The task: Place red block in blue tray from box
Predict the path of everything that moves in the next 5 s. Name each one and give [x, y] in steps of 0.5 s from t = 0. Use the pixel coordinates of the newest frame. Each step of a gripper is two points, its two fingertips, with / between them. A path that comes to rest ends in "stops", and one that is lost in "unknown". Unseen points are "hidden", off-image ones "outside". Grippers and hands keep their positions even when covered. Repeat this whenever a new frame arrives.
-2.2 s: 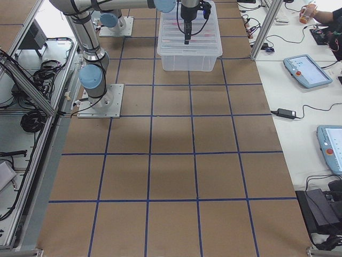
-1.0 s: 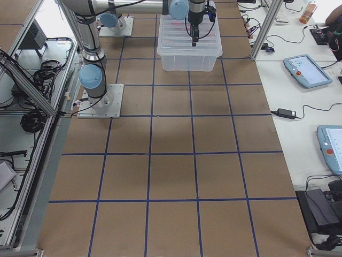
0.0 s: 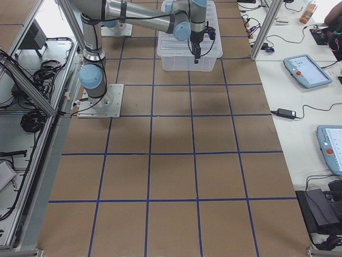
clear plastic box lid: [189, 28] [190, 33] [191, 38] [191, 42] [191, 46] stops
robot's left gripper: outside outside outside outside outside/[190, 2] [193, 2]/[193, 9] [195, 8]/[194, 15] [194, 11]/[193, 17] [191, 15]/[191, 22] [191, 19]/[190, 25] [191, 21]/[191, 27]
robot's right gripper: [194, 55]/[196, 63] [196, 61]/[198, 69] [198, 70]/[200, 78] [199, 76]/[200, 85] [195, 60]/[196, 72] [190, 32]/[189, 43] stops

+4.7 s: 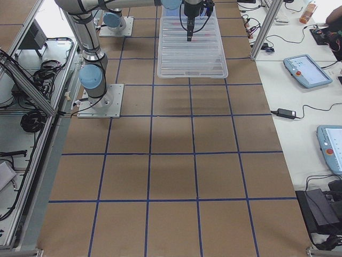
robot's left gripper: [191, 20]/[191, 26] [191, 22]/[191, 27] [191, 23]/[190, 28] [192, 24]/[191, 26] [195, 13]/[195, 16] outside outside outside [191, 1]/[190, 4] outside outside
robot's right gripper: [190, 30]/[189, 41] [190, 30]/[189, 41] [191, 31]/[190, 41] [191, 31]/[189, 41] [191, 31]/[189, 41] [191, 32]/[190, 42] [196, 43]/[194, 55] [194, 68]/[194, 81] [192, 79]/[192, 92] [192, 77]/[193, 89] [193, 76]/[194, 89]

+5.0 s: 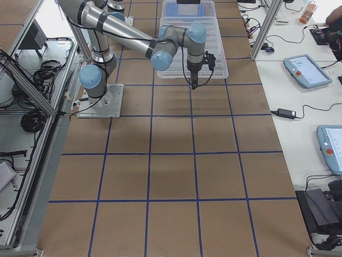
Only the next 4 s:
clear plastic box lid: [191, 46] [192, 47] [192, 46] [191, 46] [191, 39] [191, 32] [190, 28] stops
robot's right gripper: [193, 76]/[194, 89] [195, 75]/[196, 88] [194, 83]/[195, 95] [194, 79]/[195, 92] [194, 71]/[194, 84] [194, 61]/[193, 72] [194, 56]/[193, 67] [192, 46]/[192, 57] [188, 30]/[188, 40]

